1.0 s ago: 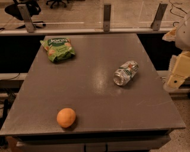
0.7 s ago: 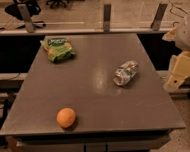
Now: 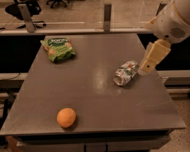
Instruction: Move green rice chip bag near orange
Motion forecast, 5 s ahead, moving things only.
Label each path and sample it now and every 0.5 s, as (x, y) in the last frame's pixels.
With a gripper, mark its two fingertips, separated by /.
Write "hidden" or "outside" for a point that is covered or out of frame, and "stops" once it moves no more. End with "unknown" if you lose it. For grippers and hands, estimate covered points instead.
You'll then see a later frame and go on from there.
green rice chip bag: (58, 49) (58, 49) (58, 49) (58, 49) (58, 49) (58, 49) (58, 47) (56, 46) (56, 46) (61, 47) (62, 54)
robot gripper: (141, 73)/(145, 27) (115, 59)/(128, 25) (105, 55)/(121, 24) (98, 55)/(114, 27) (80, 54)/(95, 31) (69, 55)/(83, 35) (64, 55)/(75, 38) (62, 54)/(68, 41) (61, 50)/(65, 44) (66, 49)/(69, 44) (70, 56)/(73, 49)

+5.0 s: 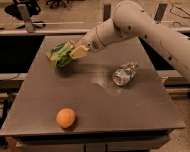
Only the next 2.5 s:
green rice chip bag: (62, 54) (66, 63) (68, 71) (70, 78) (72, 82) (74, 85)
robot gripper: (70, 56)/(73, 49) (78, 65)/(80, 57) (83, 74)/(84, 63) (85, 82)/(85, 69) (90, 87)/(89, 65) (96, 90)/(94, 57)

